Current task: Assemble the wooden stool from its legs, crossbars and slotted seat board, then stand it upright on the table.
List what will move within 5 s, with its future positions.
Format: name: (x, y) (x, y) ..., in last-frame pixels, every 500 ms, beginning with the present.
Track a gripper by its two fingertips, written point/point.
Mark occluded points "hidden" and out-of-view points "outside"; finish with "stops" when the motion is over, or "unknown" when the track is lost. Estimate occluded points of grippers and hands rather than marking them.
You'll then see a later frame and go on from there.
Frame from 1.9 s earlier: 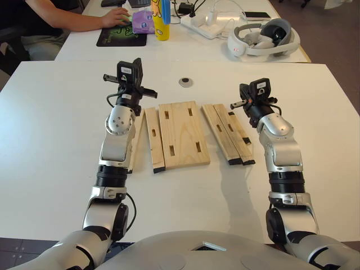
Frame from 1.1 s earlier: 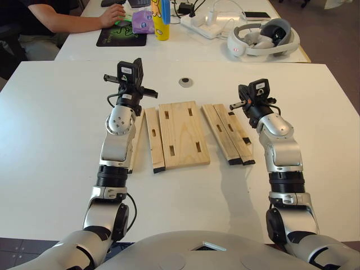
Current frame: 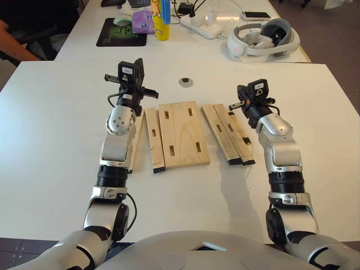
short wooden crossbar: (239, 128) (239, 128) (239, 128) (239, 128) (239, 128) (239, 128) (239, 128) (239, 128) (238, 128) (242, 125) (245, 123)
right gripper: (238, 86)/(244, 86) (237, 86)/(243, 87) (237, 86)/(243, 87) (237, 87)/(244, 87) (233, 88)/(241, 86) (240, 105)/(250, 100) (236, 122)/(246, 116) (235, 126)/(246, 119) (232, 129)/(242, 122) (235, 128)/(246, 122) (241, 125)/(248, 121)

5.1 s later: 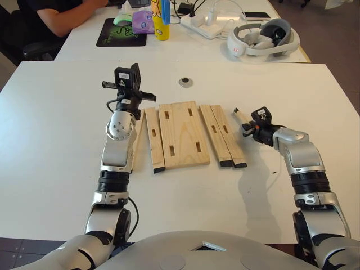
short wooden crossbar: (245, 123) (230, 116) (215, 108) (203, 103) (202, 108) (202, 110) (197, 112) (175, 76) (153, 98) (141, 116) (140, 120)
left gripper: (133, 65)/(137, 63) (151, 70)/(160, 70) (170, 76)/(183, 77) (186, 80)/(201, 82) (189, 81)/(198, 84) (188, 85)/(195, 88) (181, 90)/(186, 95) (156, 54)/(162, 58) (139, 82)/(144, 86) (129, 102)/(135, 106) (128, 106)/(133, 109)
right gripper: (242, 125)/(249, 121) (227, 118)/(235, 114) (211, 111)/(221, 107) (198, 107)/(210, 103) (198, 112)/(211, 108) (197, 116)/(211, 112) (200, 131)/(212, 125) (207, 137)/(213, 134) (214, 133)/(220, 130) (213, 130)/(219, 128) (210, 130)/(216, 129)

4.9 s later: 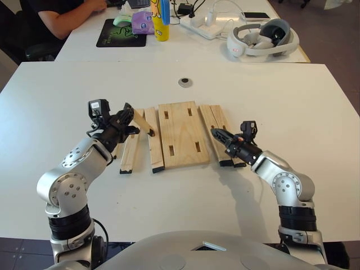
long slotted wooden leg: (154, 140) (155, 139) (155, 139) (147, 137) (141, 136) stops
left gripper: (128, 106)/(133, 110) (127, 105)/(133, 108) (128, 106)/(133, 109) (125, 101)/(130, 104) (131, 101)/(135, 103) (133, 96)/(138, 99) (136, 69)/(144, 71) (138, 45)/(149, 47) (136, 44)/(146, 43) (140, 78)/(149, 78) (141, 78)/(149, 78)
right gripper: (211, 130)/(217, 128) (205, 132)/(212, 130) (204, 134)/(210, 132) (202, 133)/(209, 131) (200, 135)/(207, 133) (199, 135)/(206, 133) (197, 134)/(204, 132) (195, 132)/(202, 129) (193, 128)/(200, 125) (191, 127)/(197, 124) (190, 127)/(196, 124)

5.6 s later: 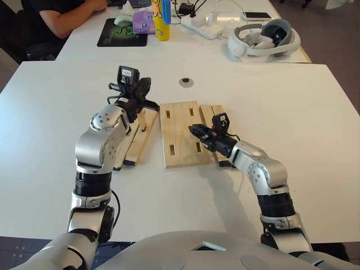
short wooden crossbar: (141, 116) (139, 116) (140, 116) (140, 116) (140, 116) (141, 117) (142, 117) (143, 117) (145, 90) (147, 55) (150, 31)
long slotted wooden leg: (142, 135) (142, 135) (142, 135) (142, 135) (142, 135) (142, 135) (143, 135) (144, 135) (159, 109) (176, 76) (191, 53)
left gripper: (142, 79)/(150, 78) (73, 48)/(87, 48) (121, 124)/(136, 122) (134, 138)/(151, 144) (135, 138)/(153, 144) (135, 139)/(152, 145) (135, 142)/(151, 146) (136, 145)/(149, 148) (144, 125)/(157, 129) (155, 100)/(167, 106) (164, 83)/(175, 91)
right gripper: (188, 127)/(195, 124) (194, 127)/(201, 125) (201, 124)/(208, 123) (200, 126)/(207, 124) (199, 127)/(206, 125) (197, 127)/(204, 125) (196, 126)/(203, 124) (194, 126)/(201, 124) (202, 111)/(208, 110) (211, 92)/(216, 92) (219, 77)/(222, 78)

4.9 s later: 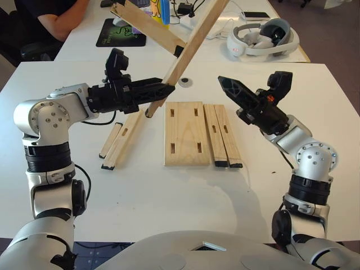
short wooden crossbar: (148, 28) (156, 42) (164, 56) (169, 66) (171, 65) (176, 57) (174, 67) (185, 81) (200, 96) (199, 106) (191, 114)
long slotted wooden leg: (190, 49) (196, 68) (201, 86) (204, 99) (205, 99) (208, 95) (205, 100) (218, 103) (236, 105) (233, 110) (226, 112)
left gripper: (163, 80)/(175, 88) (166, 93)/(176, 103) (169, 106)/(178, 118) (170, 116)/(177, 129) (170, 115)/(177, 129) (172, 106)/(179, 120) (172, 99)/(176, 110) (164, 107)/(170, 118) (155, 124)/(165, 136) (163, 130)/(172, 144) (163, 134)/(173, 148)
right gripper: (218, 77)/(223, 78) (221, 77)/(219, 77) (224, 76)/(215, 76) (225, 76)/(213, 76) (223, 76)/(217, 75) (227, 73)/(221, 72) (221, 80)/(217, 78) (227, 87)/(225, 82) (239, 94)/(238, 85) (233, 103)/(233, 92) (224, 109)/(222, 96)

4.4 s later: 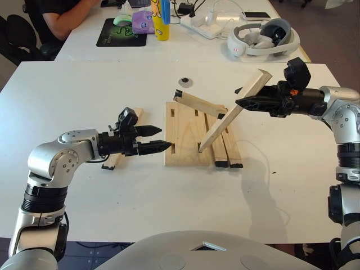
slotted wooden seat board: (186, 133) (186, 133) (187, 134) (186, 134) (187, 133) (187, 133) (186, 133) (186, 127) stops
short wooden crossbar: (201, 105) (192, 112) (189, 122) (189, 127) (188, 126) (185, 127) (182, 128) (183, 120) stops
long slotted wooden leg: (235, 110) (227, 111) (225, 117) (225, 121) (223, 123) (219, 125) (215, 125) (217, 115) stops
left gripper: (162, 130)/(172, 144) (165, 131)/(174, 145) (158, 144)/(167, 160) (163, 142)/(174, 159) (170, 142)/(184, 158) (172, 142)/(186, 158) (173, 142)/(186, 157) (173, 139)/(187, 154) (172, 137)/(186, 151) stops
right gripper: (235, 102)/(235, 92) (224, 107)/(223, 94) (222, 118)/(219, 103) (222, 125)/(219, 109) (219, 128)/(218, 111) (214, 130)/(214, 113) (209, 130)/(209, 114) (214, 128)/(219, 110) (285, 8)/(291, 2) (225, 23)/(231, 21) outside

